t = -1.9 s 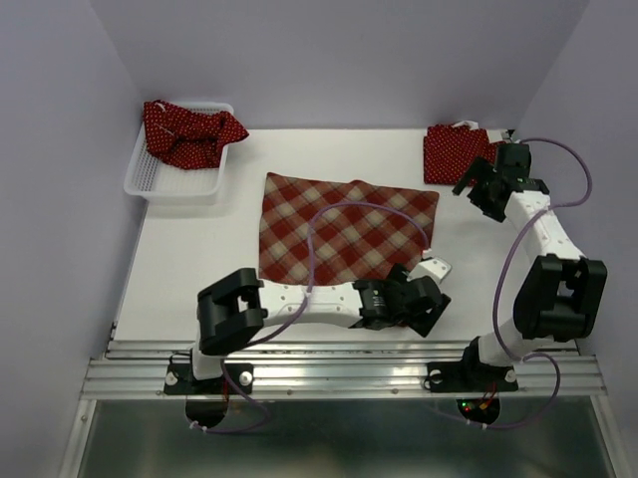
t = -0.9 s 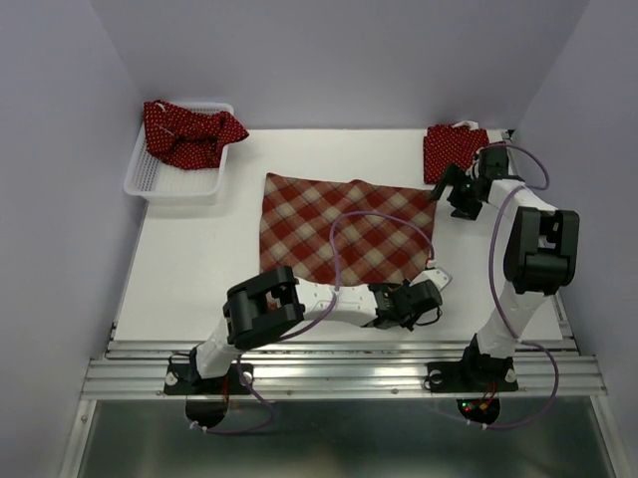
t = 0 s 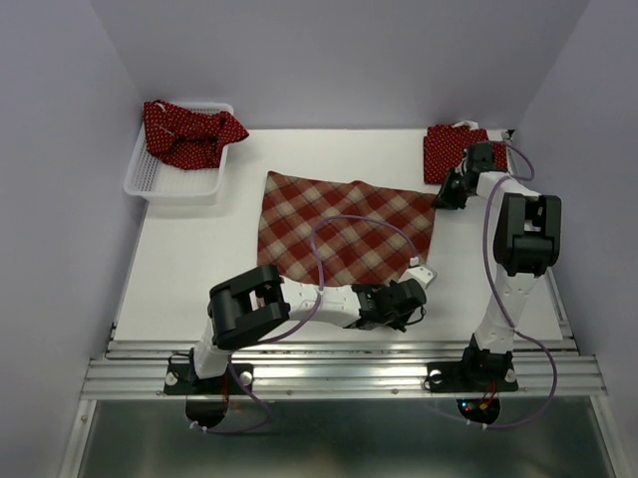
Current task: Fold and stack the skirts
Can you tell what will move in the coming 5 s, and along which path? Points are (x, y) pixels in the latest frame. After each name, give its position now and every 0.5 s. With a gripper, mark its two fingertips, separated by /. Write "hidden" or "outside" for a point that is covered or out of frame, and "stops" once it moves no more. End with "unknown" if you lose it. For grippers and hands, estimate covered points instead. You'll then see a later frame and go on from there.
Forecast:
red plaid skirt: (344, 246) (361, 254) (377, 253) (370, 252) (362, 251) (356, 252) (354, 252) (362, 251) (371, 252) (367, 255) (361, 256)
robot's left gripper: (405, 316)/(405, 316) (421, 311)/(421, 311) (419, 300)/(419, 300) (376, 302)/(376, 302) (346, 298)/(346, 298) (327, 301)/(327, 301) (344, 301)/(344, 301) (399, 294)/(399, 294) (427, 314)/(427, 314) (393, 310)/(393, 310) (359, 309)/(359, 309)
robot's right gripper: (430, 205)/(433, 206) (450, 199)/(450, 199) (463, 161)/(463, 161) (409, 149)/(409, 149) (370, 151)/(370, 151) (343, 159)/(343, 159) (353, 158)/(353, 158) (416, 136)/(416, 136) (440, 151)/(440, 151) (407, 155)/(407, 155) (364, 160)/(364, 160)

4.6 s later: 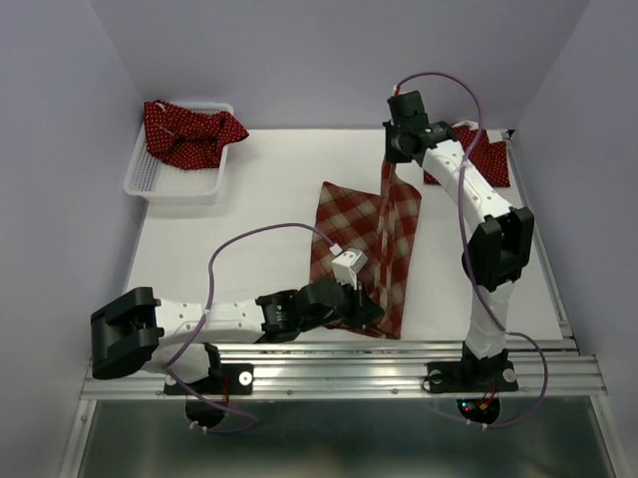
red plaid skirt: (364, 256) (360, 256) (357, 255) (355, 254) (353, 253) stops
robot's left gripper: (383, 310)/(383, 310) (353, 308)/(353, 308) (339, 310)/(339, 310) (325, 311)/(326, 310) (313, 311)/(331, 308) (289, 302)/(318, 294) (333, 234)/(363, 230) (314, 232)/(342, 228) (315, 233)/(343, 231) (341, 255)/(369, 257) (327, 302)/(354, 301)
robot's right gripper: (395, 156)/(395, 156) (360, 161)/(360, 161) (350, 167)/(350, 167) (335, 171)/(335, 171) (311, 170)/(338, 166) (348, 171)/(381, 169) (367, 256)/(396, 255) (350, 299)/(374, 292) (344, 297)/(369, 287) (330, 313)/(354, 297) (348, 319)/(370, 301)

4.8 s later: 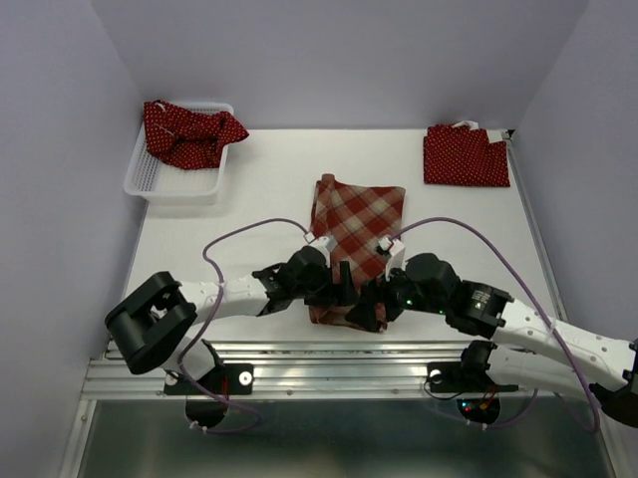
red plaid skirt: (355, 254) (344, 245) (339, 237) (342, 241) (338, 257) (331, 274) (333, 269) (338, 256) (341, 246) stops
robot's left gripper: (333, 298)/(360, 299) (302, 281)/(330, 274) (292, 246)/(322, 241) (299, 227)/(328, 225) (310, 210)/(338, 210) (289, 197)/(321, 195) (271, 277)/(301, 269) (288, 254)/(317, 247) (265, 229)/(296, 222) (245, 247)/(275, 239) (250, 248)/(280, 241)
robot's right gripper: (344, 317)/(365, 299) (353, 296)/(383, 284) (350, 202)/(380, 203) (359, 210)/(387, 213) (364, 272)/(389, 283) (364, 248)/(393, 256) (362, 276)/(392, 280) (371, 241)/(400, 247) (371, 233)/(401, 235) (372, 239)/(402, 240) (377, 241)/(408, 240)

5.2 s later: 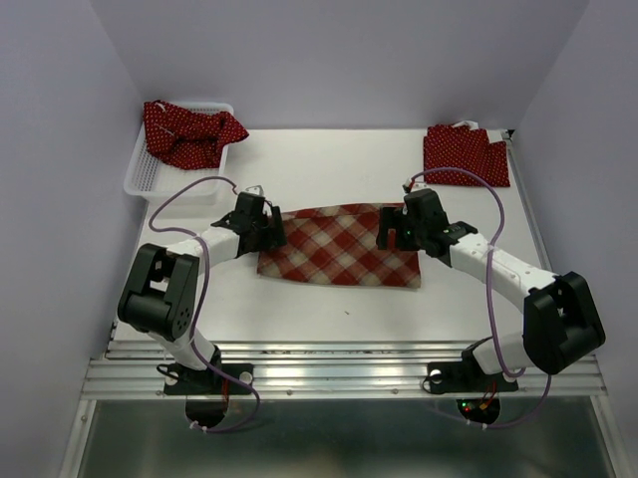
red plaid skirt: (341, 246) (343, 246) (344, 245) (345, 245) (345, 245) (337, 246) (334, 246) (339, 247) (347, 246) (354, 247) (357, 248)
robot's left gripper: (257, 247)/(284, 241) (276, 243)/(279, 243) (277, 239)/(278, 239) (284, 226)/(286, 225) (291, 224)/(294, 223) (286, 223)/(290, 222) (282, 218)/(286, 218) (290, 217)/(293, 216) (322, 216)/(326, 215) (355, 223)/(359, 222) (369, 230)/(373, 230)
robot's right gripper: (378, 240)/(409, 240) (379, 239)/(410, 239) (371, 234)/(401, 233) (348, 243)/(353, 243) (321, 256)/(323, 256) (307, 258)/(308, 258) (323, 246)/(325, 246) (369, 248)/(370, 248) (367, 251)/(367, 251) stops

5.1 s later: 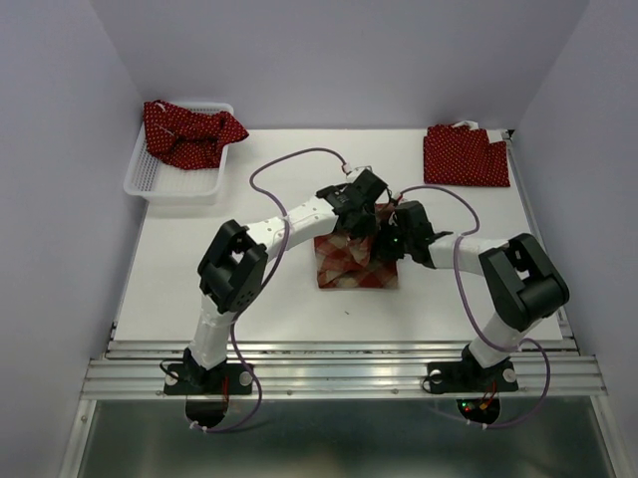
red plaid skirt: (357, 248) (359, 248) (366, 248) (368, 248) (368, 248) (368, 248) (368, 248) (368, 248) (369, 248) (372, 253) (372, 253)
robot's left gripper: (369, 232)/(372, 231) (371, 236)/(375, 236) (375, 239)/(392, 239) (381, 226)/(414, 228) (344, 234)/(377, 236) (323, 227)/(354, 228) (321, 242)/(351, 243) (366, 244)/(392, 255) (379, 263)/(402, 276) (384, 274)/(409, 287) (363, 234)/(396, 244)
robot's right gripper: (368, 254)/(369, 254) (388, 232)/(393, 233) (409, 224)/(422, 228) (402, 217)/(433, 224) (369, 223)/(397, 226) (366, 203)/(394, 207) (366, 195)/(394, 202) (349, 212)/(375, 220) (358, 212)/(382, 221) (352, 214)/(374, 221) (387, 203)/(414, 212)

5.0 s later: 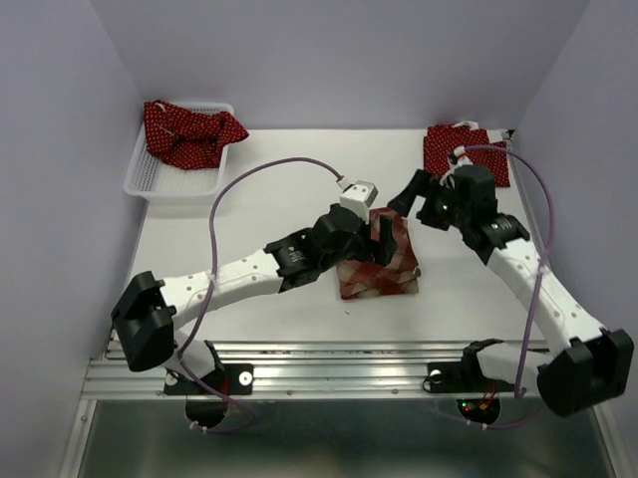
red plaid skirt: (372, 253) (372, 253) (371, 251) (362, 239) (344, 213) (339, 206) (339, 206) (350, 199) (371, 183) (410, 151) (427, 149)
robot's left gripper: (363, 234)/(395, 244) (278, 236)/(310, 230) (281, 223)/(312, 216) (266, 233)/(297, 225) (259, 241)/(290, 232) (257, 240)/(288, 231) (255, 243)/(286, 233) (252, 241)/(282, 231) (247, 241)/(278, 231) (242, 234)/(274, 223) (242, 233)/(273, 223)
robot's right gripper: (387, 203)/(414, 212) (396, 267)/(415, 286) (383, 286)/(405, 305) (378, 247)/(402, 266) (362, 201)/(387, 213) (363, 207)/(390, 214) (362, 215)/(381, 219) (366, 211)/(367, 211) (397, 172)/(398, 171) (436, 132)/(437, 132) (452, 125)/(453, 125)

